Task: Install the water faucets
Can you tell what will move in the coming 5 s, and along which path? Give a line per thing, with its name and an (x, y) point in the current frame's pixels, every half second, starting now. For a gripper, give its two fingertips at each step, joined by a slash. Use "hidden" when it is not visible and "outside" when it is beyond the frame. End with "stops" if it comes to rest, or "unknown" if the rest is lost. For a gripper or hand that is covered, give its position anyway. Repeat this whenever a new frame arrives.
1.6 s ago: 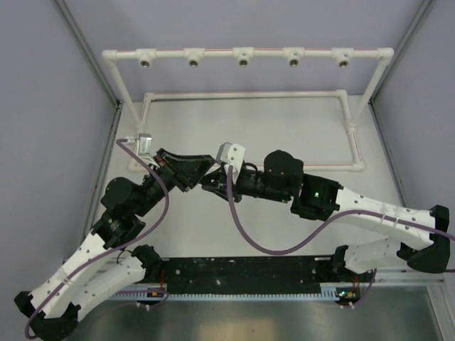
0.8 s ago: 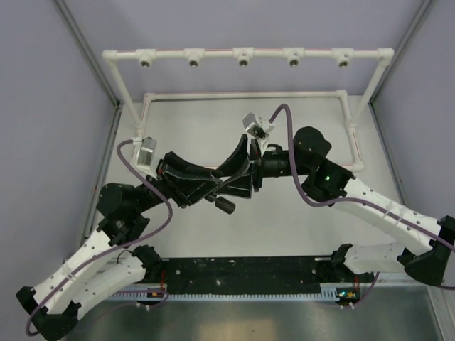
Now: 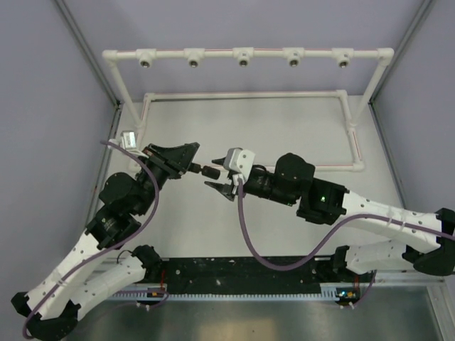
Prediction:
dark metal faucet: (194, 166) (193, 166) (192, 167) (191, 171) (200, 180) (209, 191) (201, 178) (191, 170) (188, 168) (188, 168) (192, 174)
robot's left gripper: (193, 145)/(196, 143) (189, 146)/(193, 143) (190, 147)/(194, 144) (190, 150)/(193, 148) (206, 157)/(208, 159) (222, 169)/(222, 175) (206, 153)/(209, 155) (188, 148)/(192, 145) (187, 149)/(190, 146) (186, 148)/(190, 146) (189, 153)/(193, 152)
robot's right gripper: (204, 182)/(211, 163) (193, 182)/(198, 165) (189, 171)/(192, 163) (188, 173)/(190, 168) (197, 185)/(198, 179) (209, 195)/(206, 184) (213, 170)/(219, 150) (194, 185)/(200, 167) (189, 175)/(196, 160) (187, 172)/(191, 163) (187, 177)/(188, 172)

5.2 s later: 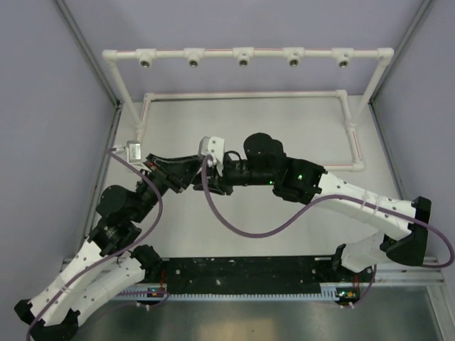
dark metal faucet: (195, 179) (203, 190) (200, 187) (189, 175) (189, 174) (189, 174) (188, 174) (194, 180) (206, 187) (196, 178) (189, 175)
robot's left gripper: (201, 157)/(204, 158) (223, 171)/(224, 177) (198, 148)/(201, 148) (192, 152)/(196, 149) (187, 151)/(192, 148) (186, 151)/(191, 148) (186, 151)/(191, 148) (199, 158)/(202, 159) (218, 169)/(220, 174) (202, 149)/(206, 150) (191, 149)/(197, 148)
robot's right gripper: (194, 184)/(195, 178) (211, 197)/(208, 187) (207, 179)/(212, 161) (199, 170)/(207, 154) (189, 171)/(197, 154) (185, 186)/(191, 172) (187, 177)/(189, 173) (191, 189)/(192, 184) (210, 184)/(206, 175) (202, 167)/(210, 151) (196, 176)/(204, 159)

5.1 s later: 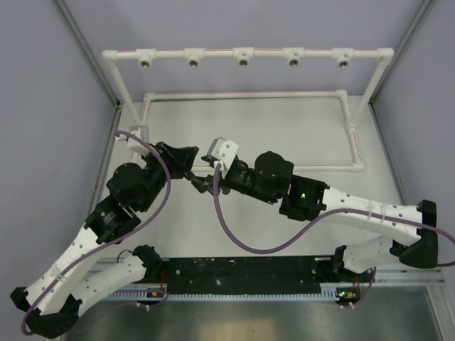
dark metal faucet: (188, 174) (190, 174) (193, 176) (205, 188) (203, 193) (193, 170) (191, 169) (192, 171) (195, 175) (197, 179) (203, 185)
robot's left gripper: (189, 148)/(195, 147) (188, 148)/(193, 147) (192, 152)/(197, 152) (220, 167)/(221, 173) (216, 171)/(218, 176) (193, 146)/(199, 145) (190, 148)/(196, 146) (192, 149)/(197, 146) (192, 149)/(197, 146) (193, 153)/(198, 152) (211, 160)/(213, 165)
robot's right gripper: (192, 177)/(200, 159) (182, 181)/(190, 167) (184, 181)/(186, 175) (201, 198)/(198, 194) (222, 169)/(218, 154) (201, 180)/(207, 164) (194, 180)/(201, 165) (189, 173)/(193, 163) (188, 174)/(192, 166) (189, 177)/(191, 171) (198, 189)/(197, 184)

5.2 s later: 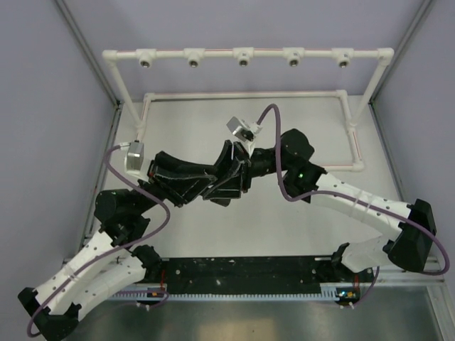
dark metal faucet: (207, 189) (199, 174) (195, 169) (194, 169) (194, 171) (196, 183) (196, 189) (194, 175) (194, 170) (193, 170) (195, 175)
robot's left gripper: (215, 167)/(215, 175) (200, 146)/(203, 146) (194, 149)/(199, 147) (194, 149)/(199, 146) (193, 149)/(198, 148) (206, 160)/(209, 165) (212, 173)/(212, 180) (195, 144)/(200, 143) (193, 148)/(198, 146) (193, 148)/(198, 146) (194, 151)/(199, 150)
robot's right gripper: (202, 195)/(198, 185) (204, 174)/(208, 157) (195, 180)/(201, 163) (190, 178)/(196, 163) (189, 174)/(191, 169) (193, 191)/(192, 186) (205, 197)/(201, 183) (197, 183)/(202, 162) (193, 184)/(200, 164) (188, 176)/(196, 159) (188, 177)/(190, 171)

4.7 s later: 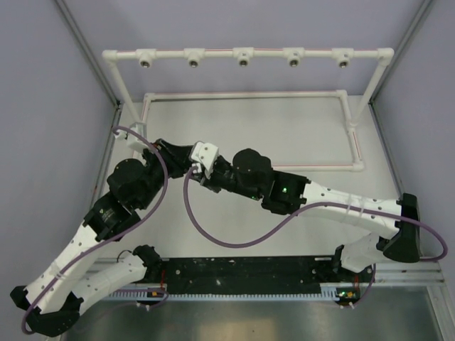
dark metal faucet: (193, 170) (198, 182) (196, 178) (193, 173) (195, 174) (193, 175) (202, 195) (204, 212) (206, 199) (211, 188) (214, 187)
robot's left gripper: (192, 148)/(197, 146) (203, 159)/(207, 161) (215, 177)/(215, 185) (199, 149)/(204, 150) (198, 152)/(204, 151) (197, 152)/(203, 151) (211, 170)/(213, 174) (218, 194)/(217, 202) (217, 172)/(220, 177) (218, 168)/(221, 171) (207, 160)/(217, 170)
robot's right gripper: (189, 172)/(191, 167) (193, 188)/(194, 182) (204, 201)/(200, 194) (198, 181)/(202, 164) (192, 183)/(198, 166) (194, 176)/(195, 172) (203, 195)/(203, 191) (216, 213)/(210, 198) (208, 197)/(208, 181) (204, 195)/(205, 183) (207, 193)/(207, 190)

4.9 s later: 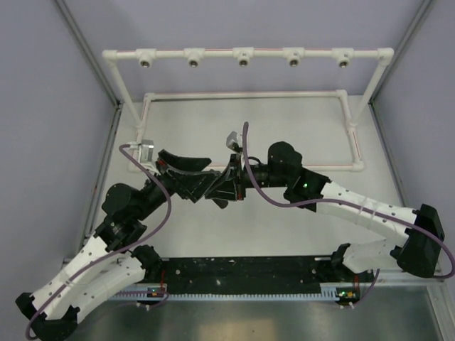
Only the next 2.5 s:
dark metal faucet: (212, 187) (227, 185) (243, 207) stops
robot's left gripper: (209, 159)/(219, 171) (179, 170)/(194, 169) (176, 188)/(196, 182) (179, 197)/(200, 192) (176, 199)/(197, 193) (171, 201)/(193, 194)
robot's right gripper: (206, 193)/(206, 190) (225, 186)/(227, 184) (241, 209)/(243, 207) (238, 211)/(241, 210) (243, 205)/(260, 200) (269, 197)/(292, 195)

